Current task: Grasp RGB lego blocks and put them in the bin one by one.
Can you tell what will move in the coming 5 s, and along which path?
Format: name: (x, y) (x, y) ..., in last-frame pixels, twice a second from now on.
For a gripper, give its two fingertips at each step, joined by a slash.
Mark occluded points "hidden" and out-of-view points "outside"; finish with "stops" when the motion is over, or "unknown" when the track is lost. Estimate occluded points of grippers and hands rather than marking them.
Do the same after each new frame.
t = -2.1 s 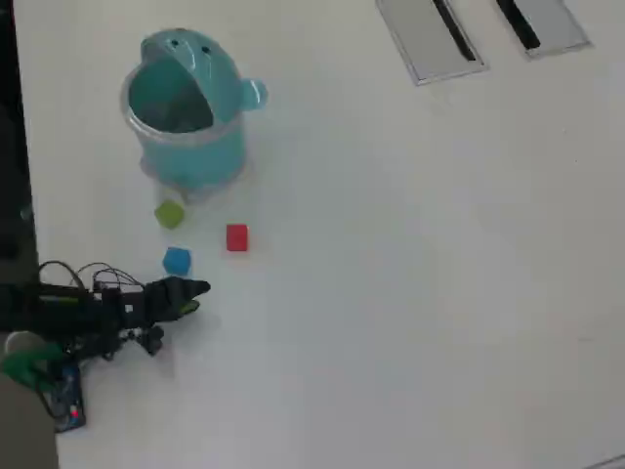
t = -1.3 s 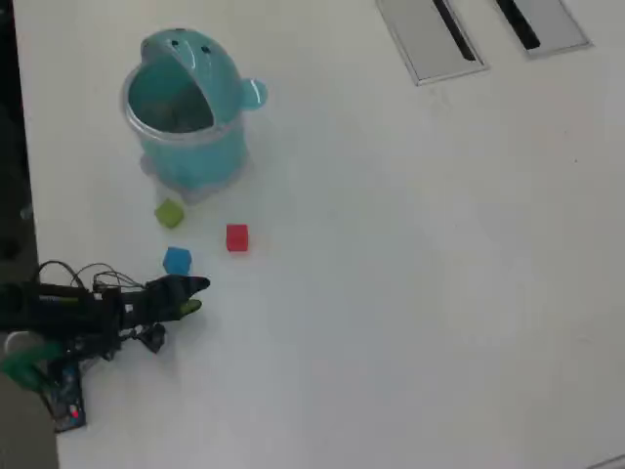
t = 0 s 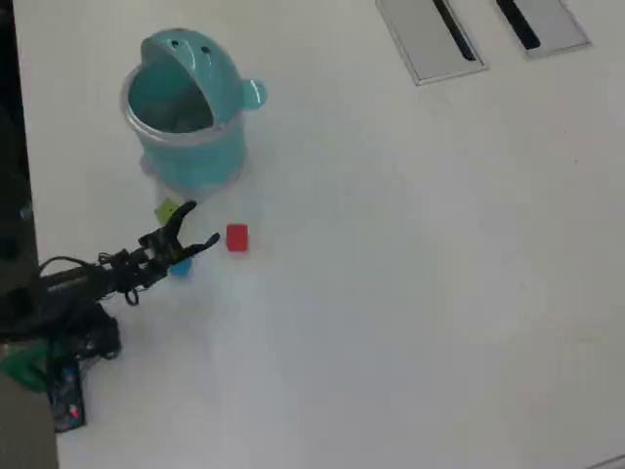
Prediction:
red block: (237, 237) (237, 237) (237, 237) (237, 237) (239, 237) (247, 234) (246, 221) (229, 195) (188, 160) (156, 117) (148, 98)
gripper: (201, 207)/(212, 225) (206, 208)/(219, 222) (213, 218)/(226, 230) (223, 229)/(236, 241) (234, 235)/(246, 246) (249, 233)/(259, 242) (251, 214)/(257, 221) (234, 185)/(242, 193) (190, 149)/(200, 156) (154, 99)/(165, 103) (153, 89)/(164, 90)

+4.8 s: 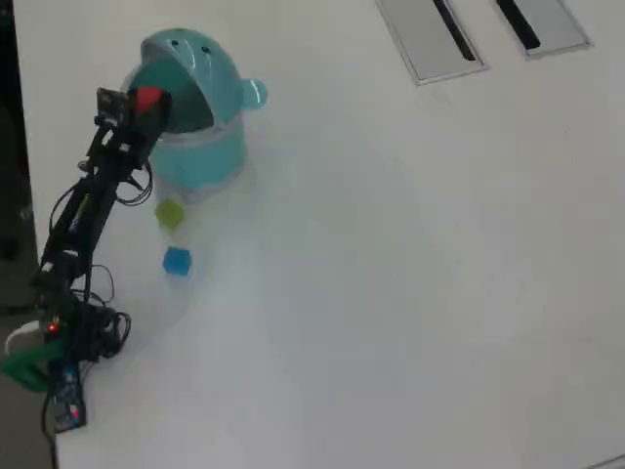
gripper: (151, 88)/(162, 90) (148, 78)/(159, 79) (138, 80)/(157, 79) (128, 88)/(148, 90) (128, 117)/(148, 121) (136, 167)/(153, 171) (138, 198)/(154, 202) (143, 209)/(159, 213) (150, 210)/(166, 214) (156, 215)/(171, 220) (158, 211)/(173, 216)

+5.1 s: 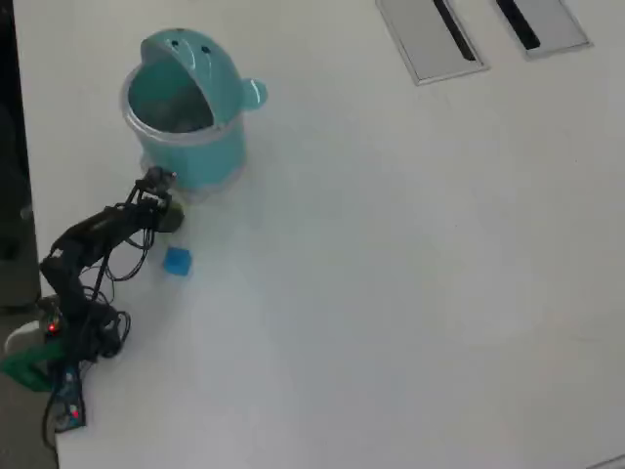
green block: (170, 214) (168, 207) (156, 183) (137, 142) (128, 107) (146, 84) (179, 128) stops
gripper: (158, 211)/(173, 216) (162, 204)/(172, 207) (152, 179)/(162, 183) (131, 140)/(143, 144) (122, 102)/(135, 106) (142, 77)/(154, 81) (151, 78)/(167, 78) (147, 118)/(163, 119) (163, 173)/(178, 178) (153, 221)/(168, 225) (154, 241)/(168, 246)

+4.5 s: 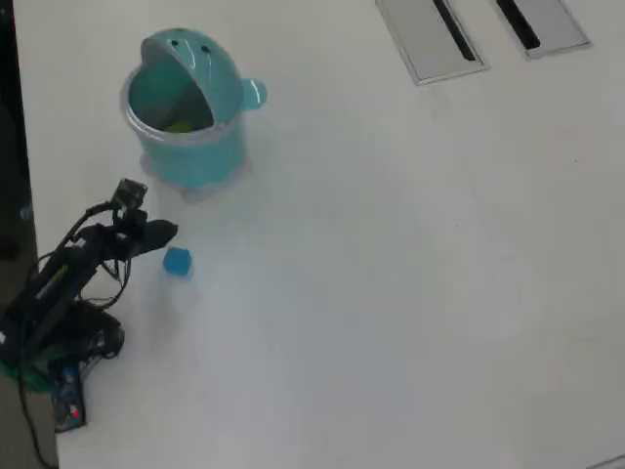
blue block: (177, 261) (177, 261) (177, 261) (177, 261) (177, 261) (177, 261) hidden (159, 209) (142, 158) (128, 104) (138, 86)
gripper: (153, 221)/(168, 225) (154, 241)/(168, 246) (154, 252)/(169, 257) (162, 257)/(177, 261) (170, 252)/(185, 256) (168, 260)/(182, 264) (171, 256)/(181, 258) (156, 211)/(167, 214) (134, 150)/(146, 153) (119, 97)/(132, 100) (135, 84)/(147, 86)

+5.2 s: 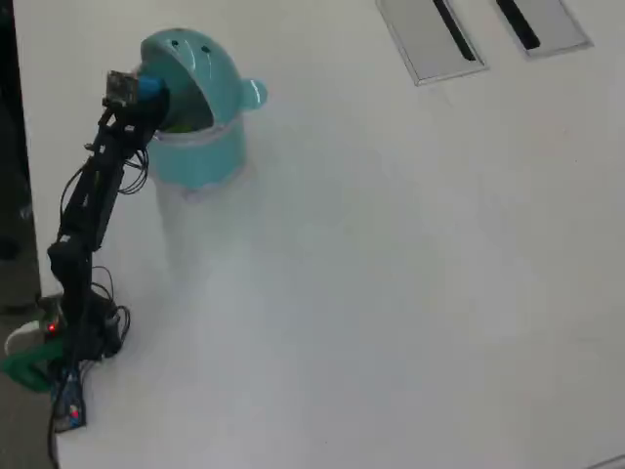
gripper: (149, 85)/(161, 87) (151, 86)/(168, 87) (144, 89)/(162, 94) (140, 107)/(160, 117) (149, 110)/(168, 127) (169, 141)/(183, 159) (208, 187)/(217, 202) (215, 219)/(223, 232) (212, 241)/(219, 252) (200, 258)/(207, 269) (209, 270)/(209, 281)

